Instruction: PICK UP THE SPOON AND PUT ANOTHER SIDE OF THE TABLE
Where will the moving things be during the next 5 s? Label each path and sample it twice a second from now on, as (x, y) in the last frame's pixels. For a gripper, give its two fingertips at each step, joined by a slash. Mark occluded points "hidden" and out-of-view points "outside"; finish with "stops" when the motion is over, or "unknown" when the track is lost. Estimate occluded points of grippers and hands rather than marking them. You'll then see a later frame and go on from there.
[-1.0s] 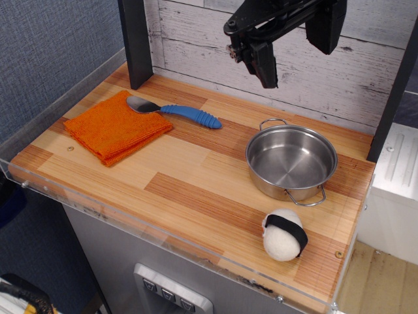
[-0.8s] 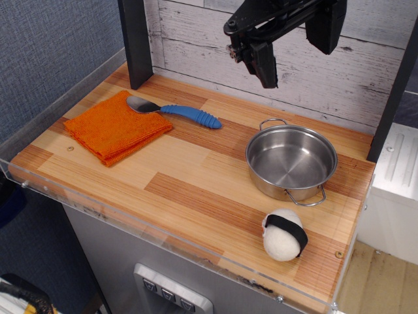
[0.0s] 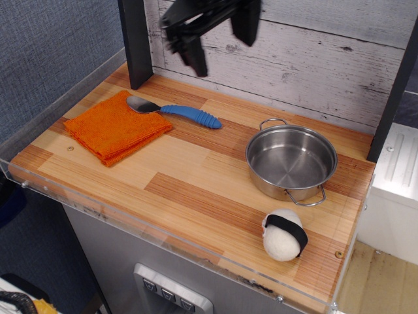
blue-handled spoon: (175, 111) (175, 111) (175, 111) (175, 111) (175, 111) (175, 111) (173, 111) (166, 102) (172, 78) (171, 109) (170, 141)
folded orange cloth: (118, 127) (118, 127) (118, 127) (118, 127) (118, 127) (117, 128) (112, 131) (106, 135) stops
black robot gripper: (202, 75)/(249, 44) (180, 98)/(214, 65) (173, 118)/(197, 86) (184, 129)/(205, 98) (187, 137)/(207, 107) (193, 134)/(206, 113) (196, 127)/(202, 118) (189, 118)/(196, 108) (198, 96)/(206, 85) (198, 130)/(207, 118) (197, 165)/(209, 151)

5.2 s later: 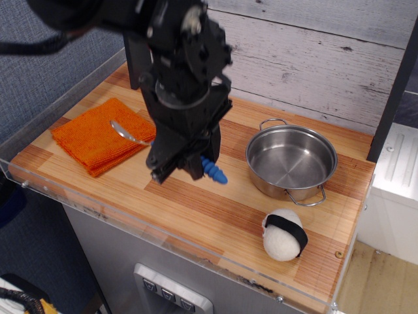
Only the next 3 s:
blue-handled spoon: (170, 153) (170, 173) (170, 193) (170, 205) (170, 209) stops
black robot gripper: (197, 179)/(209, 164) (196, 199)/(208, 185) (195, 220)/(207, 205) (194, 233)/(212, 210) (194, 235)/(220, 203) (196, 224)/(228, 187) (201, 203)/(236, 166)

